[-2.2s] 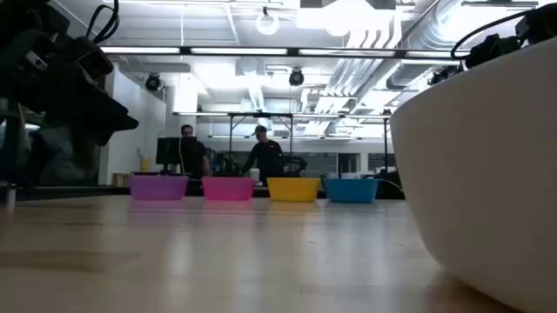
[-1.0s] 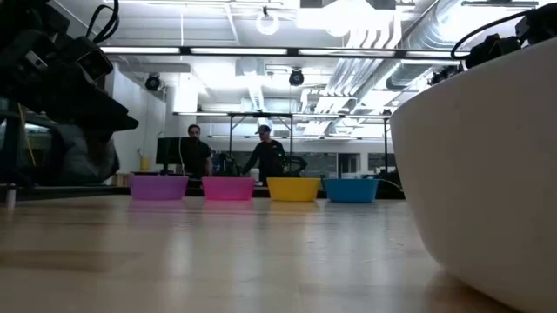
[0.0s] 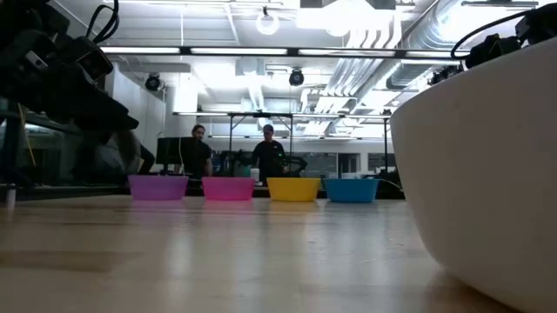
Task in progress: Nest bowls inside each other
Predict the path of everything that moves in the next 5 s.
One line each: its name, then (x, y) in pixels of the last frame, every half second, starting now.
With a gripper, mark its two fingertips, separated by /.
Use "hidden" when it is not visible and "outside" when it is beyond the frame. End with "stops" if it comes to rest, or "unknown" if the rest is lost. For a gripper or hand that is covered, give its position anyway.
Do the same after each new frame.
robot's left gripper: (132, 134)/(121, 124) (133, 135)/(123, 125) (148, 120)/(143, 116) (176, 139)/(178, 140) (173, 151)/(177, 153) (170, 157)/(175, 158) (162, 167)/(165, 168) (152, 170)/(152, 173) (148, 176)/(147, 180) stops

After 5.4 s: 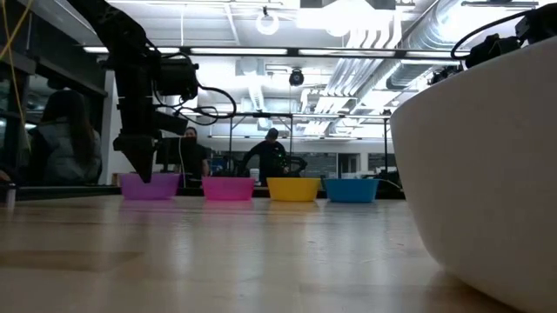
purple translucent bowl: (150, 186) (152, 172) (160, 159) (182, 138) (211, 128) (263, 98) (315, 53) (390, 20) (460, 20) (495, 31) (514, 39)
robot's left gripper: (150, 180)/(149, 181) (154, 171)/(154, 171) (159, 151)/(159, 151) (165, 123)/(165, 123) (184, 113)/(184, 113) (224, 84)/(224, 84) (220, 25)/(220, 25) outside outside outside (422, 30)/(422, 30)

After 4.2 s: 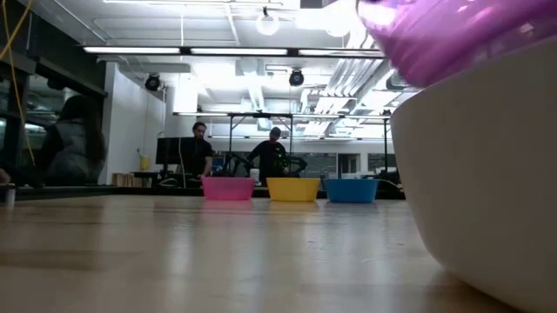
purple translucent bowl: (483, 26) (504, 35) (515, 40) (519, 38) (522, 22) hidden hidden hidden hidden hidden hidden
robot's left gripper: outside (412, 0)/(412, 0) (427, 24)/(427, 24) (438, 15)/(438, 15) outside outside outside outside outside outside outside
robot's right gripper: (422, 116)/(421, 120) (422, 116)/(421, 120) (422, 116)/(421, 120) (422, 116)/(421, 121) (422, 116)/(421, 121) (422, 116)/(421, 121) (422, 116)/(421, 120) (421, 101)/(419, 107) (451, 16)/(440, 27) outside outside

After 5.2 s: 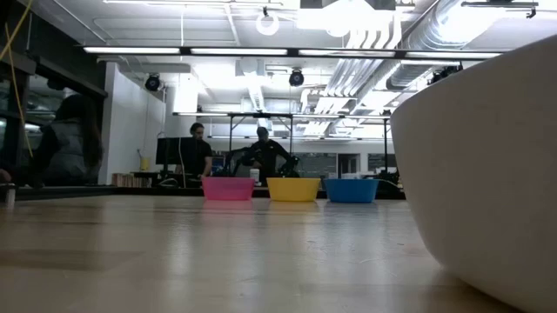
purple translucent bowl: hidden hidden hidden hidden hidden hidden hidden hidden (489, 3) (513, 10) (523, 56)

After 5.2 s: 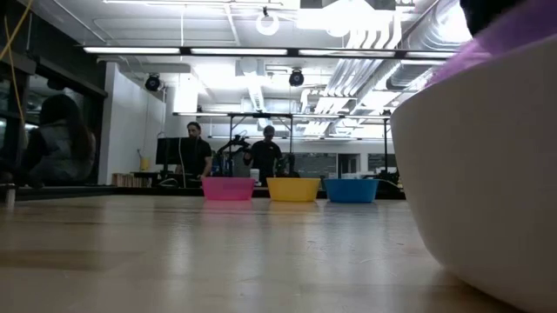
purple translucent bowl: (527, 74) (540, 109) hidden hidden hidden hidden hidden hidden hidden hidden hidden
robot's left gripper: outside outside outside outside outside (228, 45)/(209, 29) (208, 69)/(194, 58) (230, 109)/(221, 105) (223, 130)/(218, 129) (228, 164)/(227, 164) (224, 164)/(224, 164)
robot's right gripper: outside outside outside outside (451, 87)/(447, 89) (467, 135)/(465, 135) outside outside outside stops

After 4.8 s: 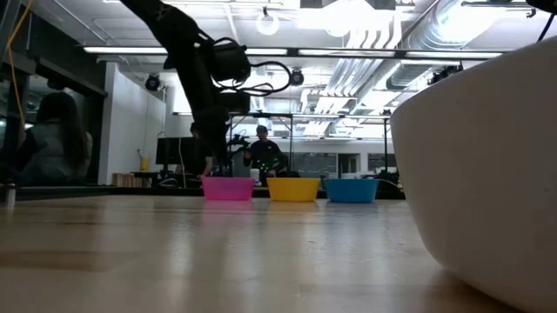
robot's left gripper: (227, 163)/(227, 164) (223, 164)/(222, 165) (209, 173)/(205, 174) (211, 173)/(207, 174) (210, 174)/(207, 175) (207, 156)/(211, 155) (205, 174)/(211, 174) (206, 176)/(211, 174) (204, 183)/(210, 182) (210, 180)/(215, 179) (210, 178)/(216, 177)

